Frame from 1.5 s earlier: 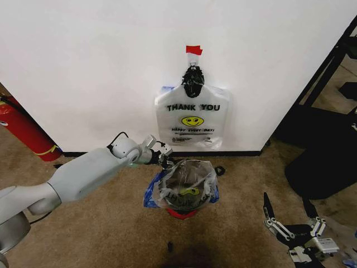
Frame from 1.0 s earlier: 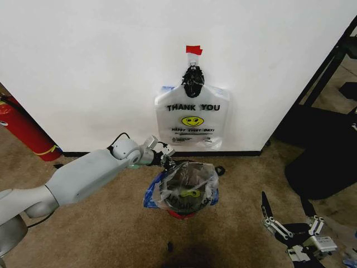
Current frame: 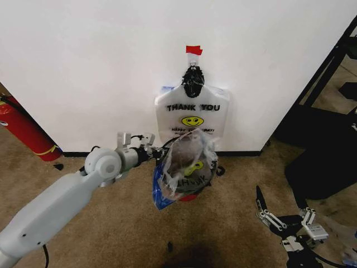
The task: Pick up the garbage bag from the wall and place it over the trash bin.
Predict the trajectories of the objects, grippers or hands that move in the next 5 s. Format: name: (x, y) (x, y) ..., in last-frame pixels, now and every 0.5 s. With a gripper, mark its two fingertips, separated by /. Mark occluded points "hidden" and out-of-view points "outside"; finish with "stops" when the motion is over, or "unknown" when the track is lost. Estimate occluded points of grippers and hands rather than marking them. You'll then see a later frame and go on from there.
black and red trash bin: (187, 170) (178, 171) (168, 173) (169, 177) (169, 181) (170, 185) stops
clear plastic bag with smiley and blue handles: (185, 167) (179, 169) (172, 170) (173, 176) (174, 181) (175, 186) stops
robot's left gripper: (169, 148)/(170, 148) (152, 154)/(152, 154) (146, 164)/(146, 164) (148, 173)/(148, 173) (148, 179)/(149, 179) (150, 185)/(152, 183) (137, 182)/(150, 175) (120, 163)/(144, 159) (127, 152)/(151, 152) (108, 144)/(134, 142) (103, 144)/(128, 141)
robot's right gripper: (290, 187)/(260, 189) (286, 185)/(256, 188) (283, 187)/(254, 190) (282, 188)/(253, 190) (284, 189)/(255, 191) (283, 190)/(254, 191) (281, 188)/(253, 189) (270, 173)/(244, 170) (240, 173)/(219, 170) (209, 176)/(188, 172) (205, 183)/(186, 177)

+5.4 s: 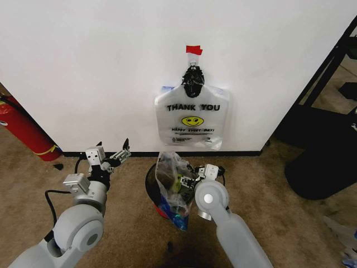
black and red trash bin: (171, 187) (171, 187) (170, 187) (167, 186) (171, 177) (176, 174) (177, 175) (172, 175) stops
clear plastic bag with smiley and blue handles: (175, 188) (175, 188) (173, 188) (170, 188) (173, 180) (178, 178) (178, 179) (174, 179) stops
robot's left gripper: (102, 143)/(126, 139) (103, 145)/(127, 141) (105, 146)/(129, 141) (105, 145)/(129, 141) (113, 150)/(136, 147) (127, 153)/(152, 153) (145, 166)/(168, 171) (148, 175)/(167, 178) (149, 179)/(164, 180) (152, 180)/(162, 180) (154, 179)/(157, 179)
robot's right gripper: (204, 185)/(185, 179) (201, 186)/(185, 181) (195, 185)/(189, 183) (190, 185)/(190, 185) (191, 178)/(190, 178) (198, 177)/(198, 177) (203, 178)/(203, 178) (193, 175)/(193, 175) stops

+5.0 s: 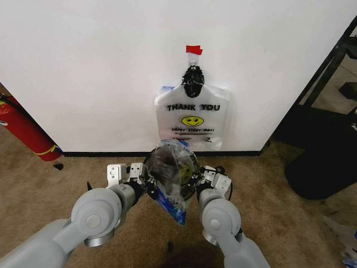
black and red trash bin: (172, 174) (172, 173) (178, 173) (178, 173) (178, 173) (178, 173) (178, 173) (178, 171) stops
clear plastic bag with smiley and blue handles: (173, 178) (175, 177) (179, 176) (179, 176) (180, 176) (180, 176) (180, 176) (181, 174) stops
robot's left gripper: (154, 179)/(157, 179) (155, 177)/(155, 177) (146, 168)/(146, 168) (162, 175)/(168, 174) (155, 176)/(171, 175) (157, 176)/(168, 176) (159, 179)/(170, 179) (156, 179)/(165, 179) (158, 179)/(167, 179) (158, 178)/(165, 178) (160, 176)/(160, 176)
robot's right gripper: (194, 174)/(194, 173) (195, 173)/(195, 173) (201, 174)/(201, 174) (201, 174)/(200, 174) (200, 173)/(200, 173) (200, 173)/(200, 173) (200, 173)/(200, 173) (201, 172)/(201, 172) (201, 169)/(201, 169) stops

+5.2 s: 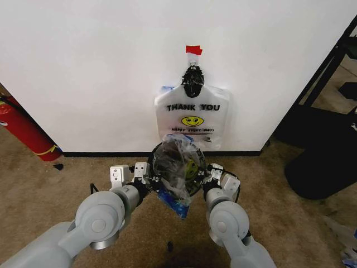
black and red trash bin: (177, 170) (182, 169) (187, 168) (192, 170) (200, 174) (205, 175) (203, 175) (200, 174) (198, 173) (196, 173) (195, 170)
clear plastic bag with smiley and blue handles: (179, 172) (181, 171) (184, 170) (187, 171) (195, 175) (200, 175) (198, 174) (196, 173) (193, 173) stops
robot's left gripper: (160, 176)/(161, 176) (155, 171)/(155, 171) (150, 168)/(150, 168) (150, 167)/(150, 167) (145, 166)/(156, 166) (144, 153)/(166, 152) (168, 142)/(185, 139) (171, 145)/(186, 144) (175, 142)/(181, 142) (174, 140)/(174, 140) (170, 143)/(171, 143)
robot's right gripper: (199, 168)/(199, 168) (202, 170)/(202, 170) (211, 170)/(211, 170) (211, 174)/(211, 174) (216, 174)/(216, 174) (228, 176)/(228, 176) (223, 166)/(223, 166) (221, 165)/(221, 165) (217, 165)/(217, 165) (217, 167)/(217, 167) (217, 162)/(217, 162)

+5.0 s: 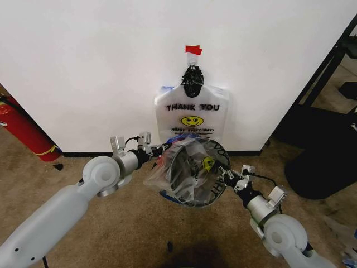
black and red trash bin: (195, 170) (200, 167) (210, 165) (219, 161) (221, 158) (217, 160) (217, 159) (217, 158) (217, 159) (217, 162) (217, 166)
clear plastic bag with smiley and blue handles: (190, 171) (195, 168) (206, 166) (217, 162) (220, 159) (215, 160) (216, 159) (217, 158) (217, 158) (217, 162) (215, 166)
robot's left gripper: (170, 143)/(171, 143) (160, 138)/(168, 137) (151, 132)/(165, 125) (162, 159)/(175, 154) (171, 172)/(186, 170) (182, 168)/(191, 166) (187, 165)/(188, 164) (184, 165)/(184, 165) (180, 166)/(180, 166) (163, 177)/(173, 178) (154, 163)/(169, 166)
robot's right gripper: (217, 162)/(217, 162) (219, 164)/(219, 164) (235, 170)/(235, 170) (241, 169)/(241, 169) (242, 167)/(242, 167) (238, 168)/(238, 168) (238, 168)/(238, 168) (237, 166)/(237, 166) (238, 168)/(238, 168) (239, 169)/(239, 169) (237, 173)/(237, 172)

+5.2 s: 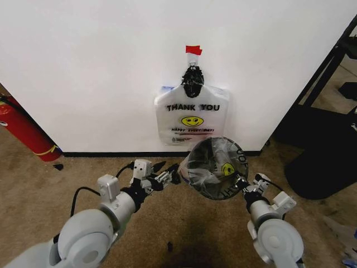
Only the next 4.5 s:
black and red trash bin: (216, 168) (206, 169) (206, 166) (210, 162) (211, 163) (214, 163) (213, 165) (212, 166) (210, 167) (217, 167)
clear plastic bag with smiley and blue handles: (215, 168) (206, 169) (206, 166) (210, 162) (211, 162) (215, 162) (213, 164) (212, 165) (209, 166) (216, 167)
robot's left gripper: (166, 162)/(176, 165) (170, 173)/(171, 173) (186, 171)/(186, 171) (198, 166)/(198, 166) (210, 166)/(210, 166) (218, 169)/(218, 169) (215, 165)/(215, 165) (215, 164)/(215, 164) (212, 163)/(212, 163) (216, 165)/(216, 165)
robot's right gripper: (237, 172)/(237, 172) (229, 170)/(229, 170) (231, 166)/(231, 166) (234, 163)/(234, 163) (235, 163)/(235, 163) (241, 164)/(241, 164) (239, 166)/(239, 166) (239, 167)/(239, 167) (237, 168)/(237, 168) (239, 171)/(239, 171)

